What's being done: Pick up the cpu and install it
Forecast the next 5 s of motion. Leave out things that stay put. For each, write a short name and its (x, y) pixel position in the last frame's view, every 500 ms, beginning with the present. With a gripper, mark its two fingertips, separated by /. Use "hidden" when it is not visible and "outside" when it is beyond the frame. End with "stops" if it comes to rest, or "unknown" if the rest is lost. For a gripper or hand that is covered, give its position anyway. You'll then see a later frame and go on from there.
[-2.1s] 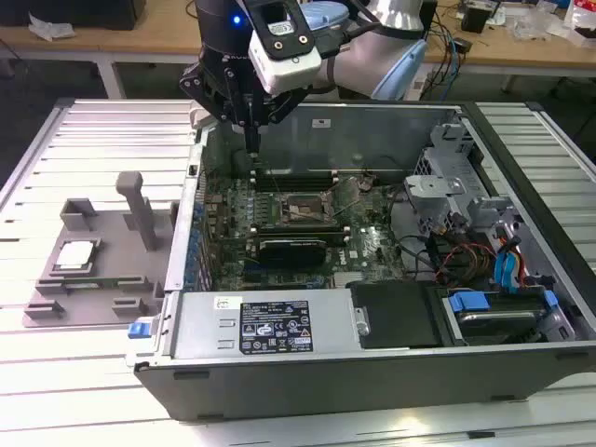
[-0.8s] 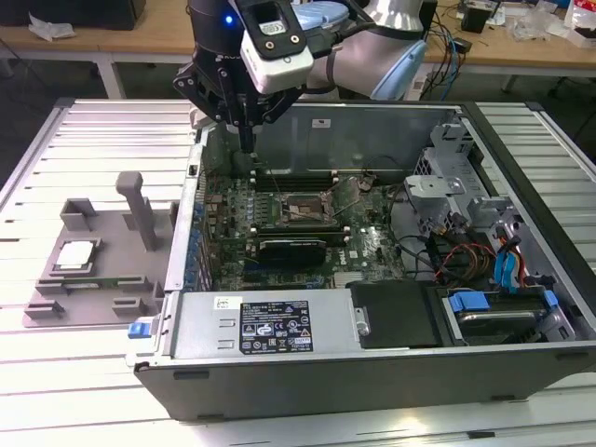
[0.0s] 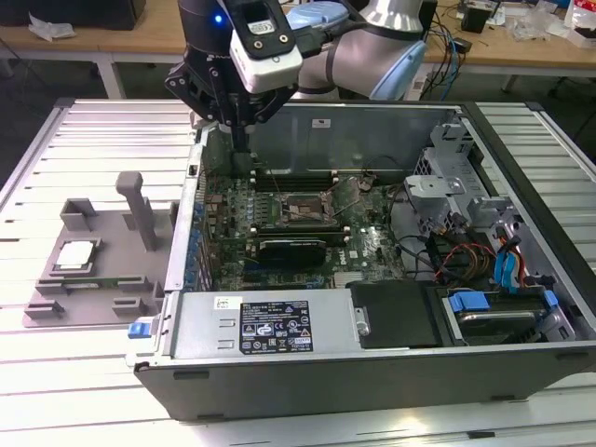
gripper: (243, 154)/(242, 154) (237, 154)/(237, 154) (232, 154)/(231, 154) (226, 154)/(226, 154) (221, 154)/(221, 154) (216, 154)/(215, 154) (208, 154)/(208, 154) (200, 154)/(199, 154) (192, 154)/(192, 154) (183, 154)/(182, 154) (172, 155)/(171, 155)

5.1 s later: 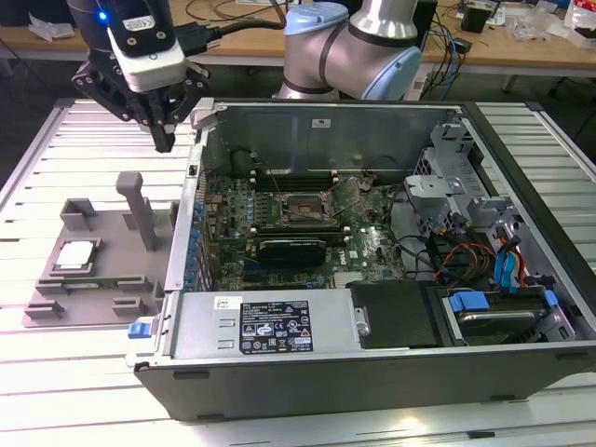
gripper: (169, 155)/(169, 155) (157, 155)/(157, 155) (139, 155)/(139, 155) (122, 156)/(122, 155) (108, 156)/(108, 156) (93, 156)/(92, 156) (83, 156)/(83, 156) (74, 157)/(74, 157) (72, 163)/(72, 163) (76, 172)/(76, 172) (78, 177)/(78, 177)

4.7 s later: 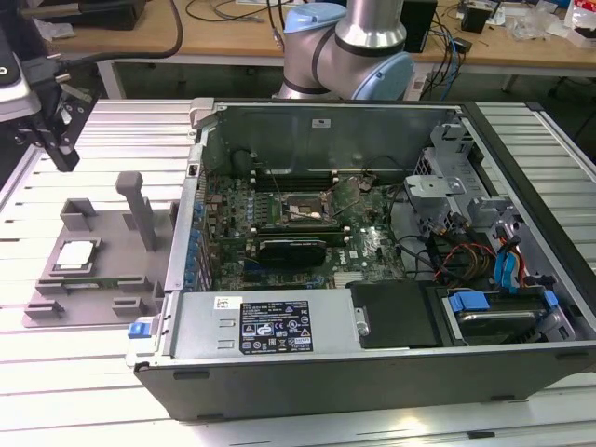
gripper: (77, 174)/(76, 174) (79, 180)/(79, 180) (81, 184)/(80, 184) (82, 188)/(82, 188) (83, 191)/(83, 191) (84, 195)/(84, 195) (85, 197)/(85, 197) (84, 202)/(84, 202) stops

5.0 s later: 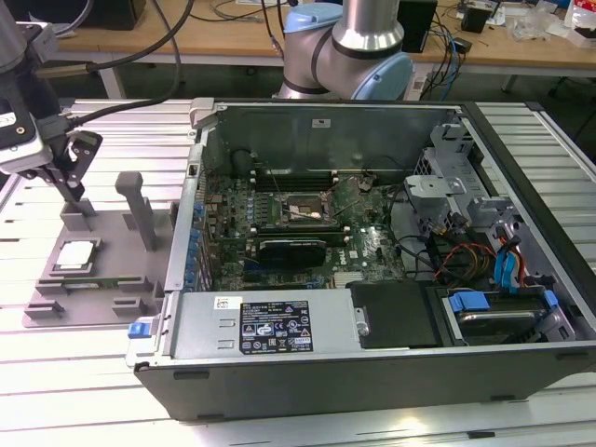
gripper: (83, 203)/(82, 203) (80, 203)/(80, 203) (77, 203)/(76, 203) (72, 205)/(72, 205) (69, 206)/(69, 206) (65, 207)/(65, 207) (59, 209)/(59, 209) (55, 211)/(55, 211) (59, 220)/(59, 220) (64, 231)/(63, 231) (65, 241)/(64, 241)

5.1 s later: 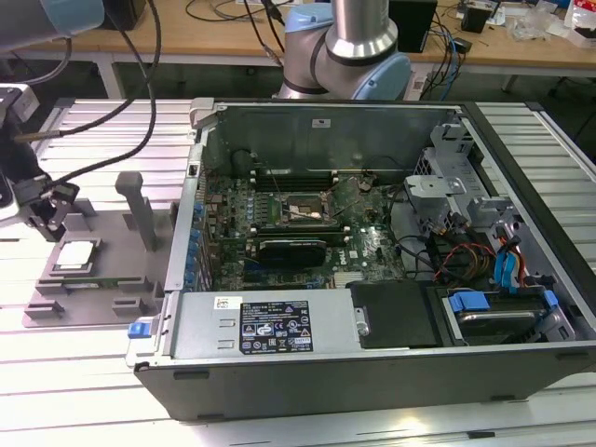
gripper: (66, 243)/(66, 243) (73, 248)/(73, 248) (75, 250)/(75, 250) (76, 253)/(76, 253) (77, 253)/(76, 253) (91, 252)/(60, 252) (95, 253)/(56, 253) (98, 254)/(60, 254) stops

